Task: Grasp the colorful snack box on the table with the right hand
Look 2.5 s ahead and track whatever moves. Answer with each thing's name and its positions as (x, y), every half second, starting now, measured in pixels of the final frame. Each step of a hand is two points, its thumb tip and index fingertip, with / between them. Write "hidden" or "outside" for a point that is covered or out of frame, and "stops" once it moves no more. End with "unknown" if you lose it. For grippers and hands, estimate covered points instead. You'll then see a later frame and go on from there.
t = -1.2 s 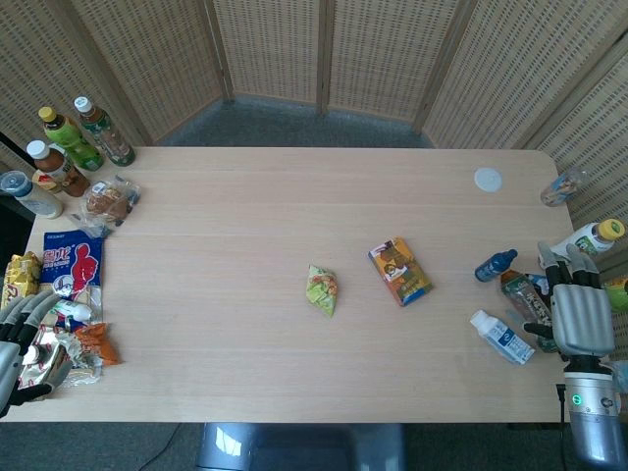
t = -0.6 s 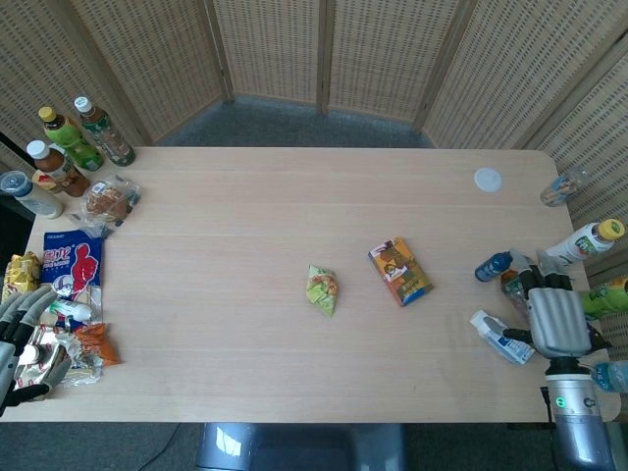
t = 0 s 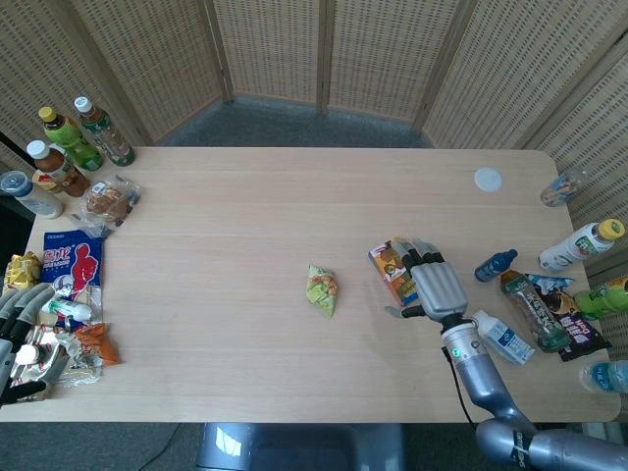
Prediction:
right robot hand: (385, 308)/(391, 242) (375, 297)/(383, 240) (381, 290)/(393, 236) (388, 290)/(404, 239) (397, 290)/(410, 242) (403, 290)/(410, 241)

